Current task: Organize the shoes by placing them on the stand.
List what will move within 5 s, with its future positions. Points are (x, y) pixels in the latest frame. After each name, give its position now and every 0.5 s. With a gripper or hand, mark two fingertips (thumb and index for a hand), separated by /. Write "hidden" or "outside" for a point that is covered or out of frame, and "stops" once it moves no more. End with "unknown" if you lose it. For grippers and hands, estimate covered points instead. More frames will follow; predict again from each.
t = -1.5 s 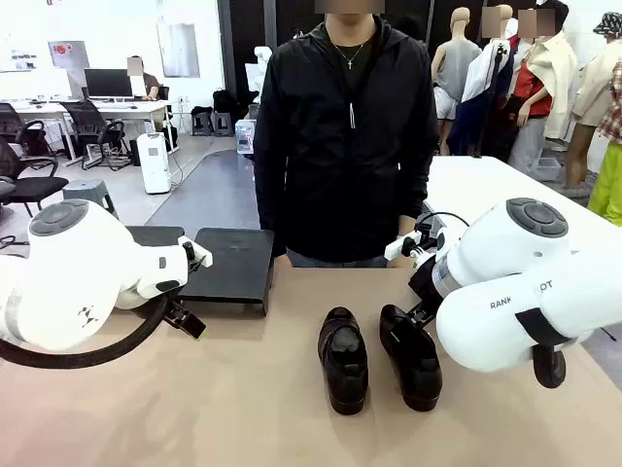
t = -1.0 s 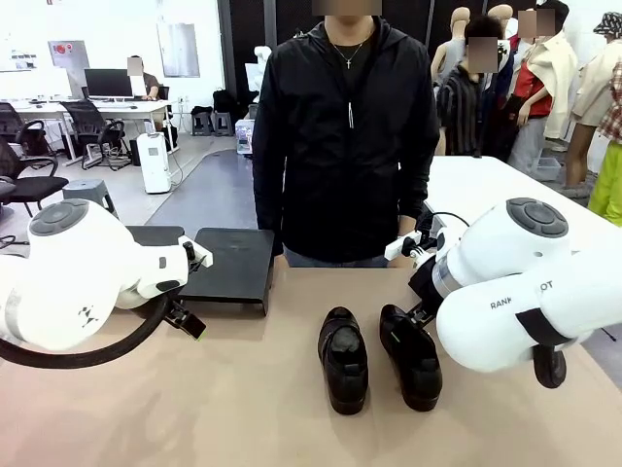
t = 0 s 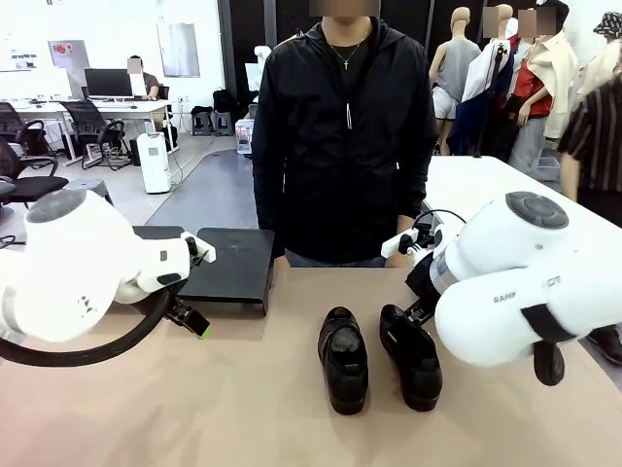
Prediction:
black leather shoe: hidden hidden (448, 299) (448, 299) (441, 291) (406, 263) (341, 226) (343, 225) (341, 223) (349, 217) (354, 215)
red-brown shoe brush: hidden hidden hidden hidden hidden hidden hidden (294, 223) (324, 195) (328, 194) hidden
hand on the left: (288, 272)/(281, 288) (289, 272)/(282, 288) (289, 272)/(283, 288) (289, 271)/(282, 287) (288, 270)/(281, 286) (286, 270)/(279, 286) outside (296, 215)/(300, 236) (336, 185)/(330, 197) (340, 189)/(335, 198) outside
hand on the right: (388, 266)/(397, 280) (382, 252)/(386, 269) (376, 239)/(375, 257) (426, 262)/(438, 284) (460, 277)/(480, 302) (425, 252)/(438, 281) (353, 207)/(361, 240) (356, 207)/(364, 242) (357, 205)/(362, 238) (363, 197)/(370, 234) (368, 193)/(375, 231)
robot's left gripper: (202, 334)/(171, 313) (172, 295)/(137, 290) (24, 259)/outside (36, 263)/(8, 274) stops
robot's right gripper: (427, 311)/(395, 334) (502, 292)/(466, 301) outside outside (608, 278)/(570, 268) outside outside (561, 310)/(508, 287) (531, 298)/(477, 275) outside (547, 277)/(498, 248)

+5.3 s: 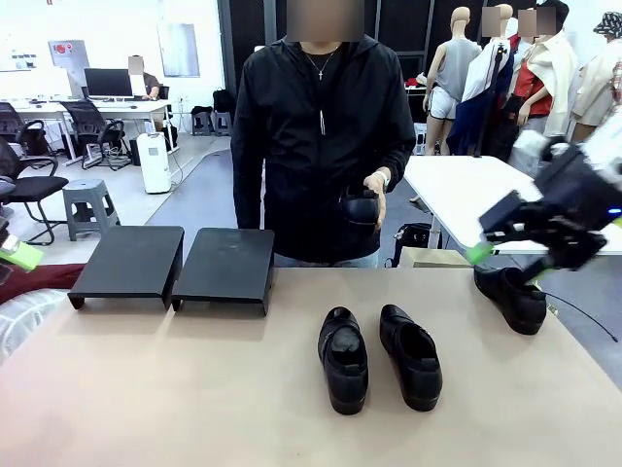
black leather shoe: (358, 213) (377, 230) (396, 247) (415, 265) (434, 282) (453, 299) (457, 303) stops
hand on the right: (371, 191)/(378, 229) (371, 206)/(379, 239) (372, 221)/(379, 250) (372, 237)/(380, 260) (372, 252)/(380, 271) (372, 267)/(381, 281) (370, 270)/(379, 283) (369, 271)/(377, 284) (372, 271)/(380, 284) (375, 271)/(383, 284) outside
robot's right gripper: (531, 280)/(481, 258) outside outside outside outside outside outside (441, 367)/(378, 350) (418, 379)/(353, 365) (392, 367)/(336, 358) (377, 361)/(329, 352)

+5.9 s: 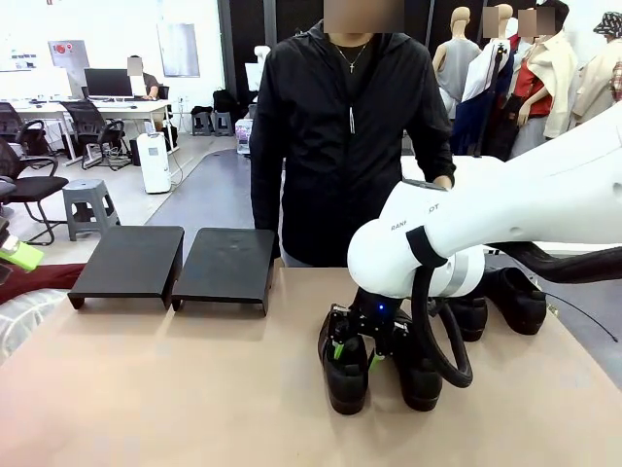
black leather shoe: (343, 360) (336, 359) (328, 357) (321, 353) (313, 354) (258, 320) (218, 344) (197, 383) (206, 393) stops
black leather shoe: (511, 297) (511, 297) (511, 297) (511, 297) (511, 297) (511, 297) (511, 297) (508, 296) (509, 280) (467, 252) (414, 222)
hand on the right: outside outside (541, 285)/(555, 303) (542, 281)/(557, 312) (538, 286)/(558, 315) (537, 288)/(557, 316) (534, 287)/(551, 313) (532, 287)/(544, 311) (530, 271)/(546, 298) (485, 241)/(498, 271) (429, 208)/(437, 241)
robot's right gripper: (370, 366)/(337, 356) (358, 366)/(349, 363) (348, 364)/(347, 363) (343, 362)/(341, 362) (347, 372)/(344, 372) (276, 315)/(274, 315) (229, 360)/(226, 360) (213, 384)/(208, 383) (225, 360)/(192, 354) (354, 318)/(299, 315) (299, 355)/(242, 371)

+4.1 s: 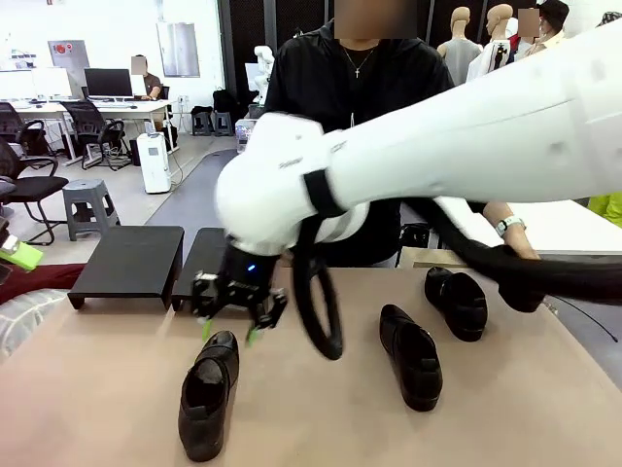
black leather shoe: (509, 276) (456, 246) (403, 216) (363, 207) (356, 206) (353, 206) (356, 214) (371, 210) (383, 208) (396, 209) (400, 210)
red-brown shoe brush: hidden hidden hidden hidden hidden hidden (305, 230) (345, 175) (369, 173) (375, 179) (373, 178)
hand on the left: outside outside outside outside outside outside (311, 220)/(310, 240) (348, 165)/(354, 178) (373, 159)/(382, 167) (379, 163)/(390, 170) (377, 162)/(388, 169)
hand on the right: (530, 268)/(546, 296) (474, 234)/(485, 265) (418, 201)/(425, 234) (377, 190)/(382, 225) (369, 186)/(373, 225) (368, 188)/(369, 226) (372, 200)/(373, 234) (387, 197)/(389, 232) (399, 194)/(402, 229) (413, 193)/(417, 229) (417, 190)/(423, 228)
robot's left gripper: (36, 262)/(7, 274) (36, 262)/(7, 274) (36, 262)/(7, 274) (36, 262)/(7, 274) (36, 262)/(7, 274) (36, 262)/(7, 274) (36, 262)/(7, 274) (36, 262)/(7, 274) (132, 299)/(82, 304) (234, 345)/(175, 352) (249, 371)/(193, 376)
robot's right gripper: (238, 348)/(200, 340) (372, 315)/(318, 313) (276, 365)/(218, 387) (376, 298)/(321, 301) (580, 280)/(535, 238) (578, 297)/(560, 248) (584, 289)/(562, 239) stops

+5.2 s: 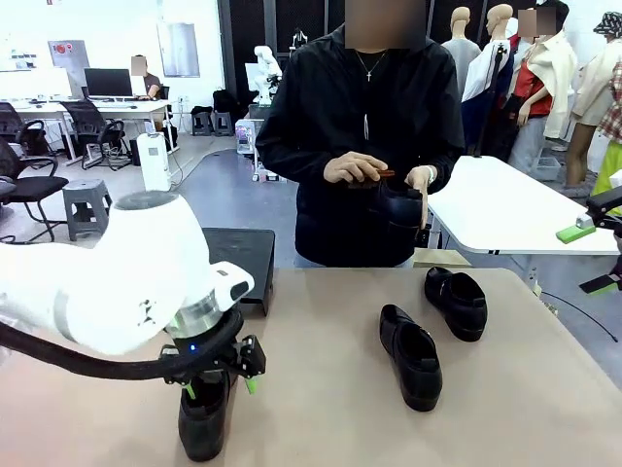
black leather shoe: (208, 395) (208, 395) (208, 395) (208, 393) (207, 385) (127, 302) (104, 303) (117, 293) (85, 224) (102, 220) (99, 237)
black leather shoe: (399, 210) (398, 210) (398, 207) (397, 205) (400, 205) (395, 203) (388, 198) (382, 197) (374, 193) (375, 196) (371, 198)
red-brown shoe brush: (372, 178) (367, 177) (367, 176) (376, 171) (375, 170) (377, 171) (366, 168) (362, 166) (357, 165) (356, 167) (352, 169)
hand on the left: (376, 161)/(387, 167) (371, 160)/(382, 168) (372, 159)/(383, 168) (380, 154)/(391, 161) (379, 154)/(391, 161) (382, 155)/(393, 162) (376, 155)/(388, 162) (368, 153)/(379, 161) (362, 152)/(372, 160) (360, 154)/(371, 163) (356, 156)/(367, 165)
hand on the right: (416, 189)/(423, 228) (414, 187)/(423, 226) (413, 184)/(423, 223) (412, 182)/(421, 220) (416, 184)/(424, 222) (412, 182)/(417, 220) (404, 178)/(412, 216) (398, 178)/(406, 215) (392, 175)/(397, 212) (392, 176)/(398, 214) (387, 179)/(393, 215)
robot's left gripper: (252, 388)/(199, 392) (254, 396)/(209, 397) (241, 402)/(220, 403) (230, 402)/(228, 402) (227, 393)/(224, 393) (139, 317)/(137, 316) (110, 314)/(108, 313) (120, 296)/(117, 295) (91, 229)/(89, 229) (114, 229)/(112, 229) (107, 242)/(105, 242)

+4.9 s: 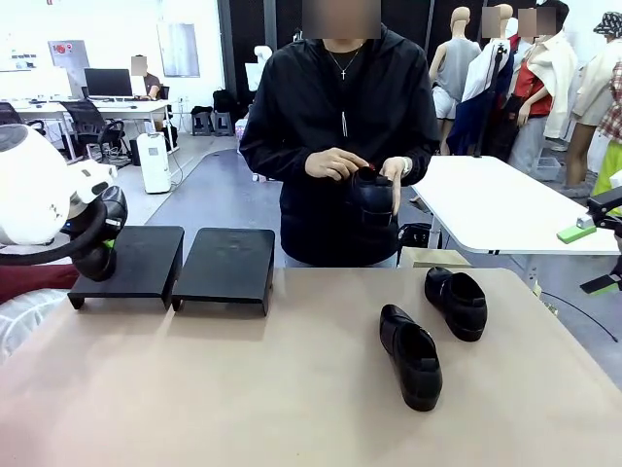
black leather shoe: (98, 233) (101, 253) stops
black leather shoe: (372, 198) (367, 198) (364, 196) (361, 195) (362, 195) (364, 195) (364, 195) (360, 196) (359, 200) (365, 203) (370, 205)
red-brown shoe brush: (353, 169) (351, 168) (347, 166) (343, 164) (342, 164) (340, 165) (331, 155) (316, 152) (314, 156) (312, 162) (310, 167)
hand on the left: (357, 157)/(368, 165) (353, 153)/(363, 161) (349, 151)/(359, 158) (345, 150)/(356, 157) (344, 150)/(354, 157) (343, 152)/(353, 159) (333, 143)/(341, 155) (313, 146)/(329, 157) (311, 150)/(326, 162) (308, 160)/(325, 169) (306, 167)/(324, 174)
hand on the right: (388, 179)/(395, 215) (385, 181)/(389, 216) (381, 178)/(386, 213) (378, 176)/(383, 211) (378, 176)/(383, 211) (379, 176)/(386, 210) (378, 175)/(386, 210) (376, 177)/(382, 212) (375, 181)/(381, 216) (382, 184)/(388, 219) (387, 186)/(393, 221)
robot's left gripper: (109, 241)/(107, 241) (109, 246)/(98, 245) (121, 240)/(91, 237) (122, 257)/(80, 254) (39, 278)/(10, 295) (16, 243)/(7, 276) (17, 249)/(2, 280) stops
robot's right gripper: (585, 291)/(563, 240) (585, 291)/(563, 240) (585, 291)/(563, 240) (585, 291)/(563, 240) (585, 291)/(562, 240) (585, 291)/(563, 240) (585, 291)/(563, 240) (585, 291)/(563, 240) (581, 292)/(555, 242) (549, 285)/(502, 253) (593, 289)/(541, 267)

